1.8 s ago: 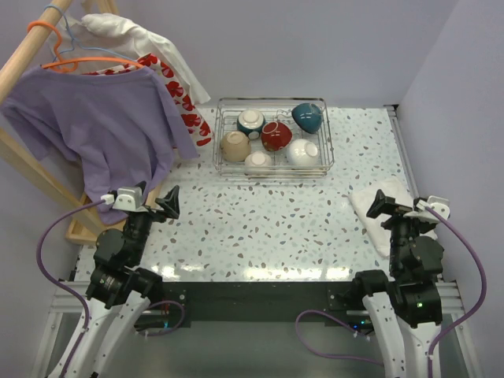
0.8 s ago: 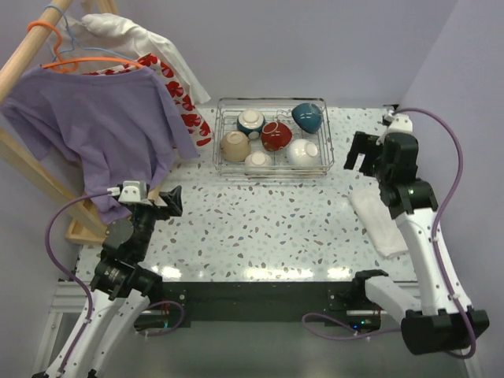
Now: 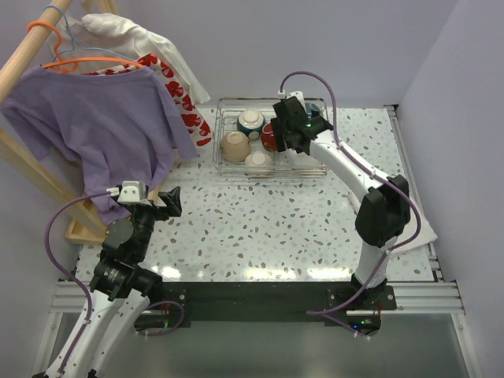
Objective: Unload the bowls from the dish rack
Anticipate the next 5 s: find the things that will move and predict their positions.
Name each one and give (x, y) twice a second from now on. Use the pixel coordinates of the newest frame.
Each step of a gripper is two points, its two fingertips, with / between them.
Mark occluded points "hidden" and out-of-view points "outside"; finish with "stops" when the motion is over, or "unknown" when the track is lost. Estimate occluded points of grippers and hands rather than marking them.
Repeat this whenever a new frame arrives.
large white bowl: (302, 154) (302, 154) (302, 154) (302, 154) (302, 154) (302, 154) (304, 152) (305, 149) (304, 144) (296, 149) (288, 153)
robot's left gripper: (148, 186)/(178, 186) (148, 186)/(178, 186) (148, 186)/(178, 187) (148, 186)/(178, 187) (148, 186)/(178, 187) (149, 186)/(179, 187) (149, 186)/(179, 187) (169, 181)/(196, 188) (213, 169)/(234, 184) (253, 152)/(271, 171) (277, 156)/(290, 173)
robot's right gripper: (289, 144)/(315, 137) (287, 154)/(311, 146) (286, 157)/(308, 147) (286, 157)/(308, 145) (292, 158)/(312, 148) (294, 157)/(313, 148) (298, 153)/(317, 144) (294, 147)/(315, 140) (294, 136)/(317, 134) (284, 145)/(306, 144) (279, 153)/(299, 153)

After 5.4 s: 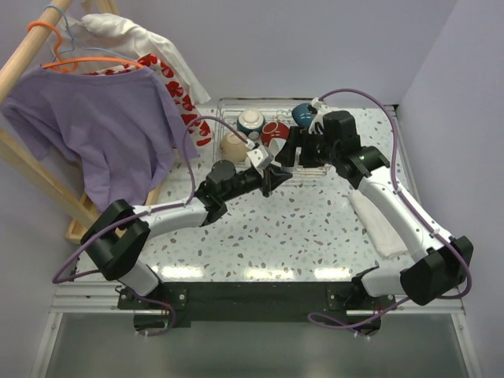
large white bowl: (282, 155) (268, 170) (235, 195) (208, 215) (202, 221) stops
robot's left gripper: (290, 172)/(291, 172) (280, 187)/(280, 188) (246, 201)/(247, 201) (224, 227)/(225, 227) (225, 228)/(225, 228) (216, 233)/(218, 234) (208, 223)/(233, 234) (196, 192)/(224, 199) (169, 191)/(198, 193) (165, 187)/(194, 188) (165, 187)/(195, 189)
robot's right gripper: (277, 157)/(296, 157) (280, 168)/(302, 168) (297, 176)/(322, 174) (302, 185)/(328, 183) (301, 192)/(328, 190) (301, 195)/(327, 193) (301, 196)/(327, 193) (302, 179)/(330, 172) (293, 141)/(320, 132) (293, 126)/(316, 114) (291, 117)/(312, 105)

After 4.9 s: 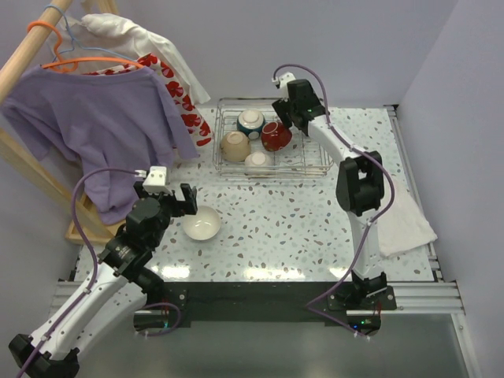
teal bowl with tan interior: hidden hidden hidden hidden hidden (312, 124) (312, 133) (310, 140) (308, 140) (305, 143) (301, 144)
robot's left gripper: (165, 187)/(195, 189) (166, 187)/(195, 189) (166, 187)/(195, 189) (168, 188)/(197, 190) (176, 186)/(204, 192) (194, 184)/(220, 193) (227, 181)/(249, 194) (234, 175)/(256, 189) (245, 173)/(266, 187) (282, 149)/(300, 165) (296, 150)/(307, 159)
robot's right gripper: (291, 118)/(312, 105) (293, 119)/(313, 107) (295, 118)/(313, 107) (294, 118)/(312, 107) (296, 113)/(316, 104) (296, 116)/(318, 108) (297, 121)/(320, 115) (293, 131)/(316, 125) (292, 130)/(314, 125) (291, 131)/(314, 128) (289, 135)/(311, 133)

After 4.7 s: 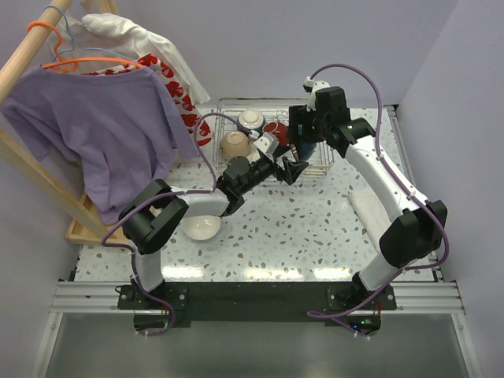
teal bowl with tan interior: (303, 146) (299, 145) (289, 156) (261, 175) (226, 195) (201, 210) (196, 217) (198, 219) stops
robot's left gripper: (290, 147)/(307, 162) (305, 154)/(306, 155) (297, 167)/(298, 167) (271, 184)/(272, 185) (234, 201)/(235, 201) (218, 219)/(219, 219) (212, 227)/(213, 227) (211, 228)/(215, 230) (205, 217)/(228, 226) (189, 198)/(217, 203) (168, 197)/(197, 199)
robot's right gripper: (289, 135)/(311, 132) (287, 134)/(309, 132) (282, 143)/(305, 142) (294, 132)/(321, 130) (303, 166)/(330, 164) (305, 179)/(331, 176) (303, 186)/(329, 182) (303, 190)/(328, 186) (297, 190)/(322, 187) (283, 178)/(305, 178) (273, 137)/(295, 144)

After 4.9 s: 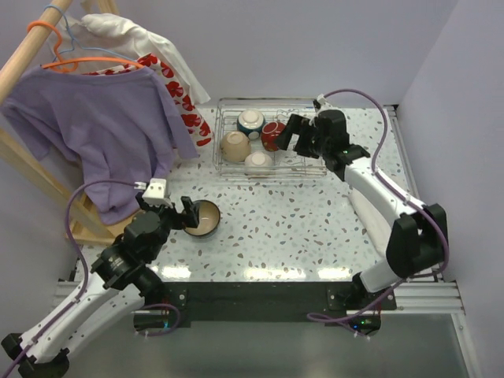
red bowl with white interior: (276, 136) (276, 136) (276, 136) (276, 136) (276, 136) (277, 137) (280, 140) (280, 151) (280, 159) (280, 163) (280, 164)
robot's left gripper: (170, 198)/(199, 201) (171, 196)/(200, 199) (171, 196)/(200, 199) (171, 196)/(200, 199) (172, 196)/(201, 199) (176, 194)/(204, 200) (188, 186)/(215, 198) (215, 173)/(237, 194) (245, 168)/(262, 194) (261, 161)/(276, 184) (268, 157)/(282, 180)
robot's right gripper: (274, 141)/(296, 147) (274, 128)/(294, 140) (274, 126)/(293, 140) (274, 126)/(290, 137) (275, 127)/(289, 137) (275, 120)/(291, 130) (280, 127)/(296, 135) (280, 139)/(296, 147) (281, 148)/(296, 156) (281, 151)/(295, 159) (280, 153)/(294, 162)

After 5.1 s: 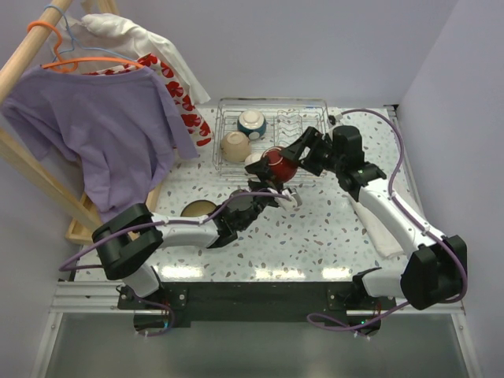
red bowl with white interior: (280, 165) (278, 167) (277, 170) (276, 172) (276, 173) (275, 176) (262, 185) (285, 234) (275, 235) (268, 235) (266, 236)
robot's left gripper: (269, 157)/(282, 179) (272, 160)/(283, 178) (269, 164)/(280, 182) (268, 166)/(277, 183) (269, 167)/(275, 181) (267, 169)/(273, 183) (262, 171)/(269, 184) (261, 173)/(261, 173) (266, 176)/(277, 186) (242, 188)/(259, 197) (203, 180)/(226, 185)
robot's right gripper: (280, 153)/(294, 162) (280, 153)/(293, 162) (279, 157)/(291, 166) (278, 159)/(291, 168) (278, 160)/(291, 169) (277, 162)/(290, 171) (274, 158)/(290, 169) (278, 161)/(296, 170) (292, 186)/(314, 188) (286, 221)/(305, 219) (277, 236)/(287, 233)

